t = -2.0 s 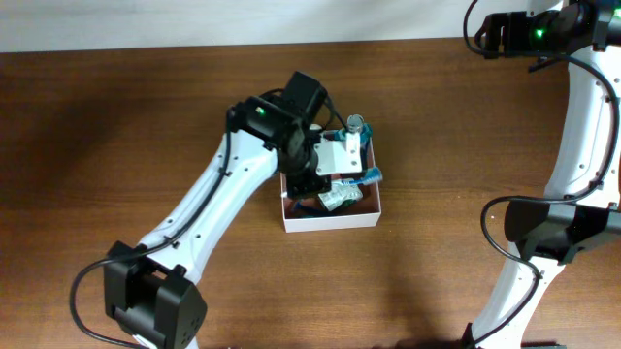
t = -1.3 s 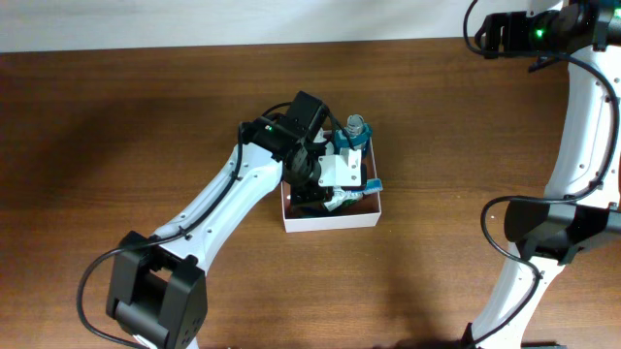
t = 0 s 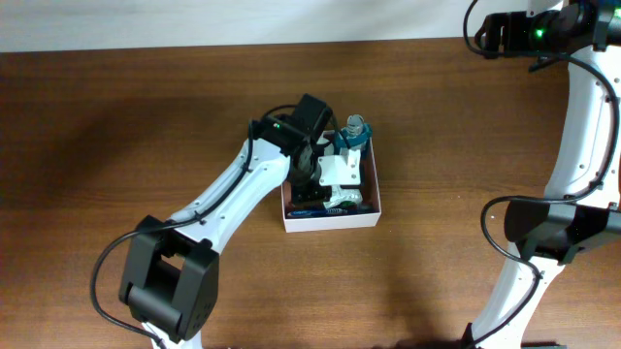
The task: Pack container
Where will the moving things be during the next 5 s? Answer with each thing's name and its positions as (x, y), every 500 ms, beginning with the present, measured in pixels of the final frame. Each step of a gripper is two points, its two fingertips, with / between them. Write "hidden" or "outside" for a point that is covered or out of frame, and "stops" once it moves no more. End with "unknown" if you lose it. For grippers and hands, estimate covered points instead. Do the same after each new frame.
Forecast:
robot's left gripper: (326, 186)/(327, 199) (328, 122)/(333, 137) (191, 80)/(217, 89) (169, 78)/(220, 91) stops
robot's right gripper: (476, 40)/(525, 36) (476, 40)/(525, 36) (476, 40)/(525, 36) (476, 40)/(525, 36) (476, 40)/(525, 36) (476, 40)/(525, 36) (476, 40)/(525, 36) (477, 40)/(526, 36) (480, 29)/(536, 20) (484, 54)/(558, 34) (507, 105)/(592, 82)

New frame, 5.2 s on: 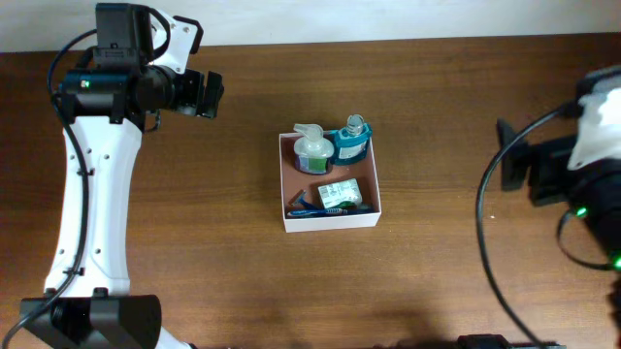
robot's right gripper: (494, 125)/(575, 104) (448, 159)/(512, 140) (437, 185)/(495, 172) (443, 197)/(503, 185) (442, 203)/(501, 192) (436, 205)/(490, 196) (428, 215)/(479, 207) stops

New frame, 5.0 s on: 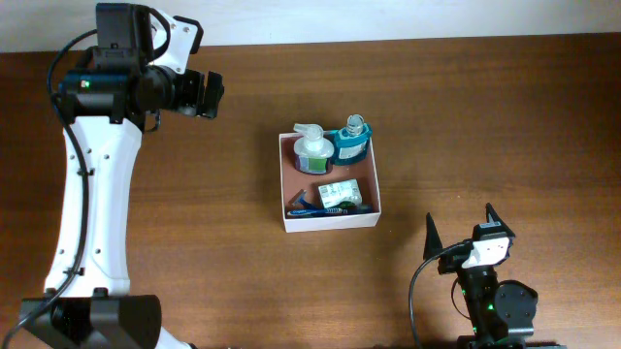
robot's left gripper: (170, 78)/(220, 91) (166, 80)/(218, 93) (32, 176)/(136, 194) (85, 222)/(168, 231) (123, 205)/(193, 211) (141, 204)/(204, 210) (160, 207)/(218, 215) (175, 217)/(227, 226) stops

